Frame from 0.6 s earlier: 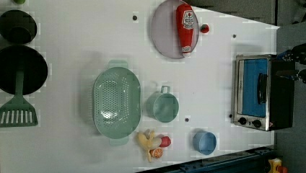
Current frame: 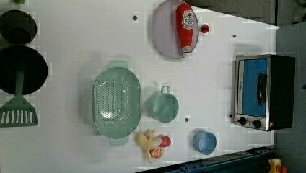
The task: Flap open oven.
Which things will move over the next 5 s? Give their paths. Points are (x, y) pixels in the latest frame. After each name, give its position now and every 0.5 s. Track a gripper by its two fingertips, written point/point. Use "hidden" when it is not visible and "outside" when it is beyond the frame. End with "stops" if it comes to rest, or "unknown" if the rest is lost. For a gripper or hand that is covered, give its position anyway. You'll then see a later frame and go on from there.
blue oven door with black handle: (254, 88) (254, 88) (254, 88) (254, 88) (254, 88) (254, 88) (254, 88) (254, 88) (250, 88) (242, 87) (232, 87)
robot gripper: (302, 87)/(305, 86) (295, 94)/(298, 92) (288, 101)/(290, 99) (287, 96)/(290, 95) (276, 95)/(281, 95) (264, 92)/(270, 91) (260, 89)/(267, 89) (259, 90)/(264, 90) (252, 88)/(256, 88) (234, 87)/(238, 87) (216, 88)/(221, 88)

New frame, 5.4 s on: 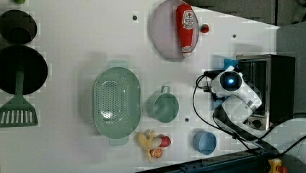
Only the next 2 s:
robot gripper: (214, 88)/(219, 88) (233, 83)/(237, 81) (253, 79)/(255, 75) (276, 92)/(279, 89) (288, 98)/(291, 96)

